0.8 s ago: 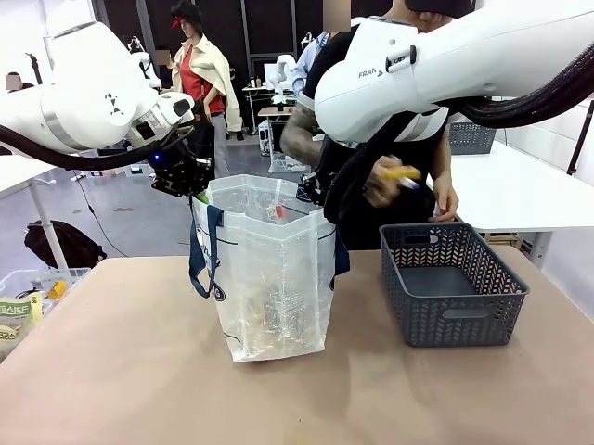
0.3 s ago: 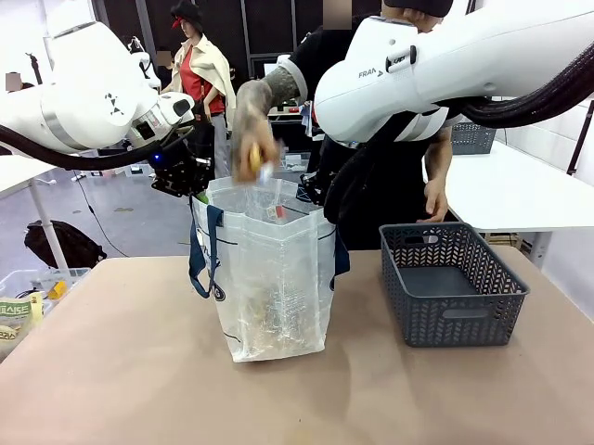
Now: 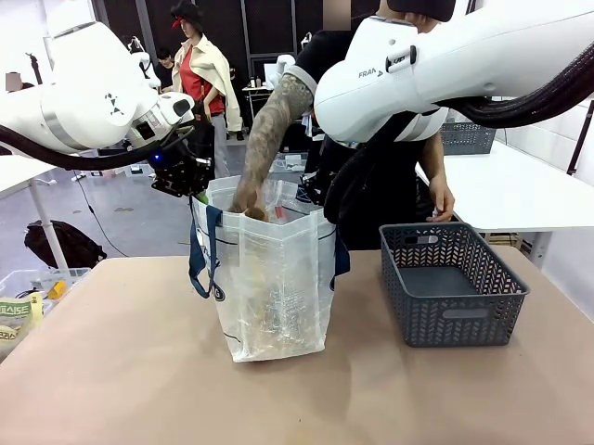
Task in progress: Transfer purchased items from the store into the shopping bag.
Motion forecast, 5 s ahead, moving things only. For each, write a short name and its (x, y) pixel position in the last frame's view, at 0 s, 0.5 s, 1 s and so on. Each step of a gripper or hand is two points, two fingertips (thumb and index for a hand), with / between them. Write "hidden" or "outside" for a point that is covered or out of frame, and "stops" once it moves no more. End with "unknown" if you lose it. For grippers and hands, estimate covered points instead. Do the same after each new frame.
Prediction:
translucent shopping bag with blue handles: (269, 268) (269, 269) (269, 269) (270, 272) (271, 275) (271, 277) stops
gray perforated plastic basket: (451, 285) (451, 285) (451, 285) (451, 285) (451, 285) (452, 283) (452, 234) (463, 190) (499, 174) (522, 176) (530, 180)
yellow and white packaged item: (257, 255) (267, 323) (269, 329) stops
human hand (tattooed arm) on the left: (265, 235)/(251, 250) (274, 222)/(263, 240) (313, 171)/(299, 180) (347, 194)/(331, 210) (381, 217)/(364, 240) (395, 239)/(385, 264) (387, 206)/(388, 232) (423, 181)/(420, 198) (478, 171)/(475, 185) (515, 173)/(513, 190) (528, 177)/(524, 194)
human hand on the right: (438, 210)/(430, 220) (426, 208)/(415, 219) (436, 206)/(426, 217) (447, 209)/(449, 223) (458, 213)/(472, 230) (463, 222)/(480, 233) (446, 188)/(457, 194) (446, 160)/(459, 162) outside (481, 154)/(490, 157) (481, 155)/(492, 157)
robot's left gripper: (206, 204)/(205, 204) (206, 204)/(205, 205) (206, 205)/(206, 205) (230, 202)/(227, 204) (249, 195)/(235, 206) (255, 192)/(243, 206) (256, 193)/(245, 207) (256, 194)/(245, 208) (263, 202)/(250, 214) (259, 210)/(257, 211) (258, 211)/(258, 212)
robot's right gripper: (322, 219)/(321, 219) (322, 219)/(321, 219) (321, 219)/(321, 219) (308, 222)/(308, 222) (299, 218)/(299, 218) (294, 220)/(294, 220) (286, 221)/(286, 221) (277, 222)/(277, 222) (273, 219)/(272, 220) stops

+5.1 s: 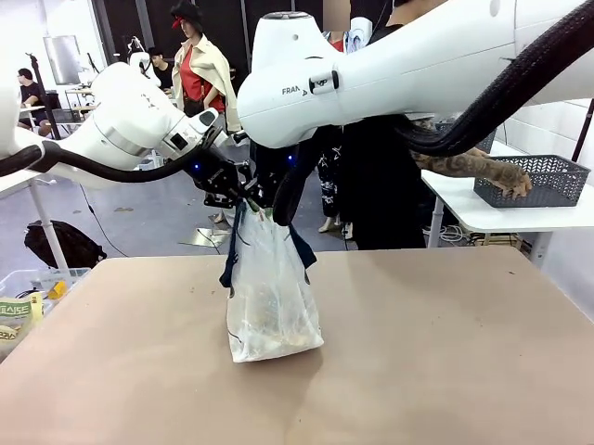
translucent shopping bag with blue handles: (272, 280) (273, 280) (273, 279) (273, 279) (275, 274) (274, 264) (263, 256) (214, 251) (147, 251) (111, 263) (97, 285)
yellow and white packaged item: (271, 329) (271, 330) (271, 331) (272, 332) (273, 329) (268, 327) (254, 321) (209, 311) (150, 306) (121, 317) (113, 334)
gray perforated plastic basket: (461, 138) (461, 138) (461, 138) (470, 147) (492, 158) stops
human hand (tattooed arm) on the left: (529, 178)/(525, 195) (526, 176)/(520, 193) (448, 211)/(436, 224) (399, 239)/(393, 246) (412, 242)/(404, 248) (404, 245)/(392, 253) (403, 244)/(392, 252) (386, 239)/(376, 248) (368, 235)/(357, 247) (374, 239)/(363, 250) (402, 234)/(393, 246)
white-shirted person's hand: outside outside (451, 137)/(455, 130) (461, 134)/(467, 129) (479, 148)/(484, 142) (482, 154)/(489, 149) (456, 160)/(461, 155) (414, 171)/(417, 166) outside outside outside
robot's left gripper: (258, 211)/(258, 212) (258, 211)/(257, 212) (258, 212)/(257, 212) (259, 214)/(258, 214) (265, 209)/(264, 209) (254, 197)/(253, 197) (209, 193)/(208, 194) (170, 188)/(169, 189) (80, 189)/(79, 190) (43, 197)/(39, 200) (41, 157)/(19, 177)
robot's right gripper: (273, 218)/(270, 219) (299, 200)/(272, 206) (386, 166)/(335, 164) (518, 209)/(466, 189) (526, 226)/(477, 203) stops

